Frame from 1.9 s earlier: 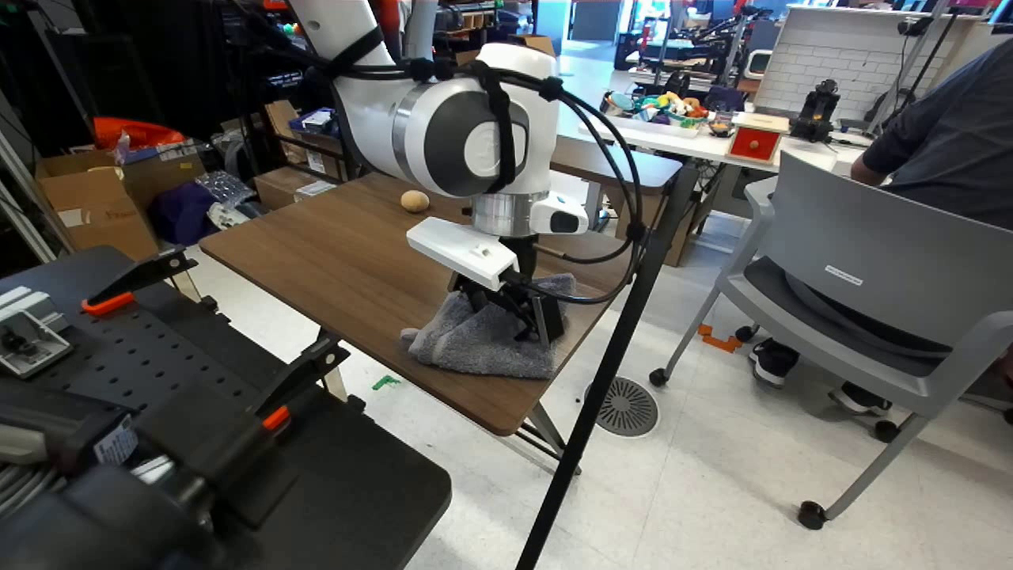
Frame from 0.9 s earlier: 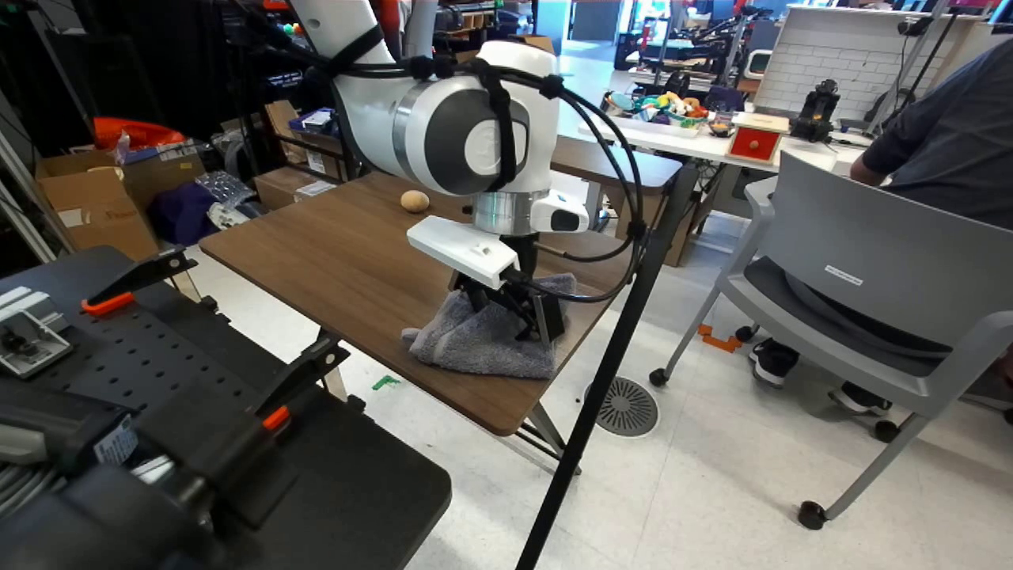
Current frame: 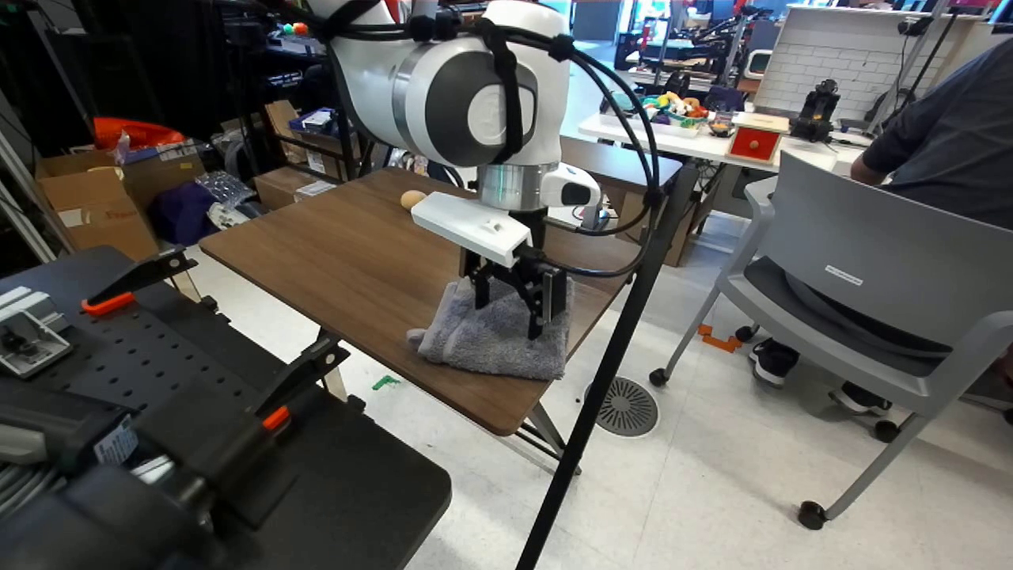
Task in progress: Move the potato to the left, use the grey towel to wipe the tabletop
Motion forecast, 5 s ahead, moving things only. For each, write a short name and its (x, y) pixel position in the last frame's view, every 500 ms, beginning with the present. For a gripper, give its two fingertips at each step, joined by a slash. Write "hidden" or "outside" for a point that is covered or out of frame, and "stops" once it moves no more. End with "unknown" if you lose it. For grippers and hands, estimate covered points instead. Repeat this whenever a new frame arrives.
grey towel: (497, 329) (495, 319) (516, 266) (521, 261) (496, 268) (439, 265) (398, 258) (384, 256) (378, 256) (372, 255) (333, 241)
gripper: (533, 334)/(484, 308) (525, 334)/(482, 304) (530, 288)/(503, 254) (548, 276)/(525, 243) (524, 283)/(491, 254) (463, 293)/(428, 268) (416, 283)/(380, 261) (416, 273)/(379, 251) (397, 243)/(358, 218) (385, 267)/(347, 241) (334, 250)/(299, 219)

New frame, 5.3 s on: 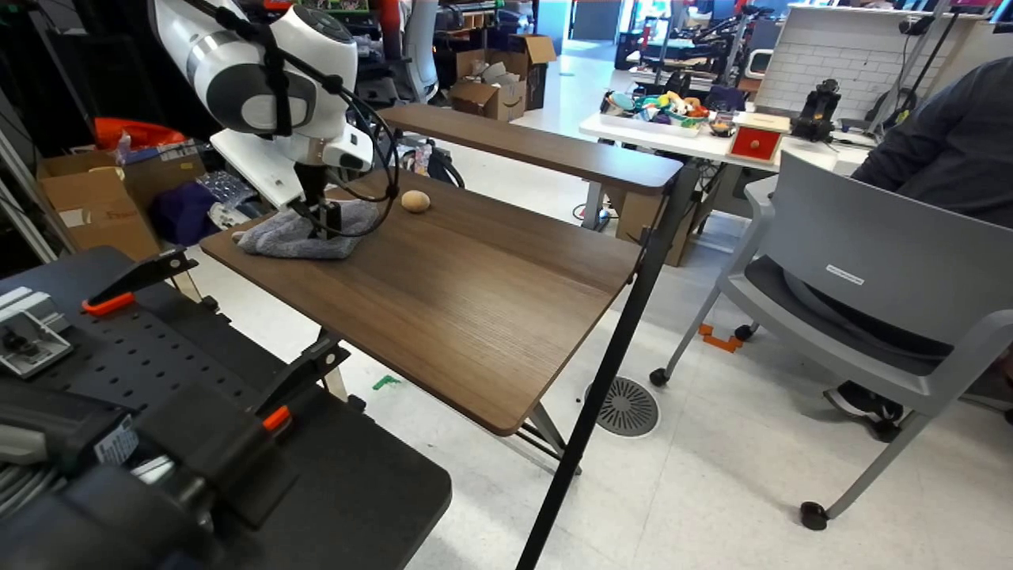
grey towel: (309, 231) (379, 248) (449, 265) (518, 279) (511, 249) (481, 252) (476, 266) (479, 269) stops
gripper: (315, 240)/(281, 208) (383, 252)/(353, 221) (469, 292)/(439, 266) (531, 296)/(500, 270) (540, 267)/(509, 241) (477, 262)/(443, 237) (506, 284)/(462, 264) (501, 294)/(455, 274) (520, 233)/(477, 217) (512, 249)/(469, 231) (496, 277)/(454, 257)

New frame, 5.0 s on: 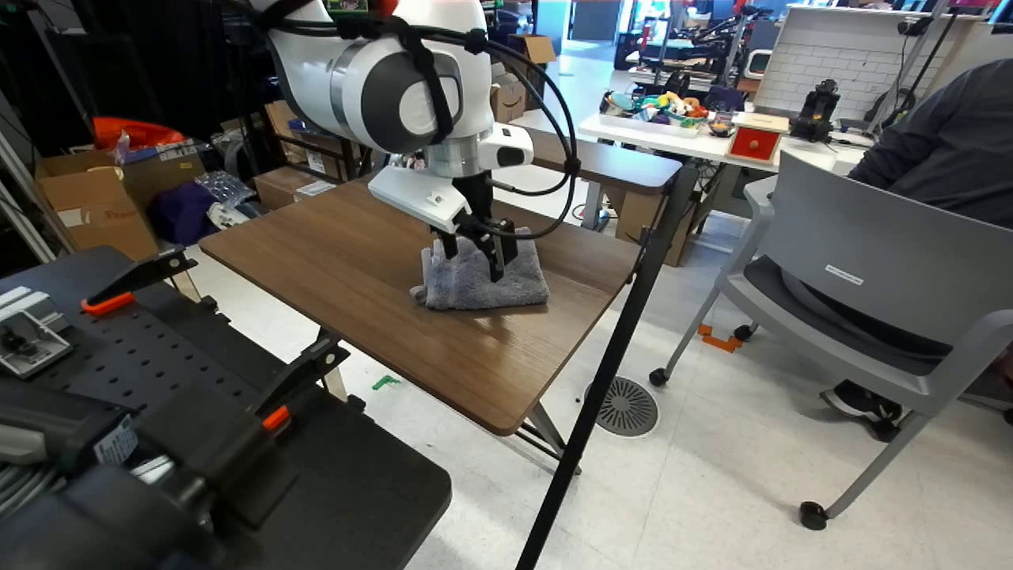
grey towel: (483, 272) (485, 276) (498, 297) (491, 349) (470, 347) (507, 308) (456, 256) (326, 246) (337, 260) (458, 298) (467, 284)
gripper: (496, 277)/(454, 257) (496, 283)/(455, 262) (516, 323)/(474, 303) (517, 376)/(461, 358) (497, 371)/(440, 356) (559, 332)/(509, 317) (474, 280)/(434, 264) (343, 269)/(299, 252) (359, 283)/(314, 266) (479, 321)/(432, 303) (483, 222)/(440, 198)

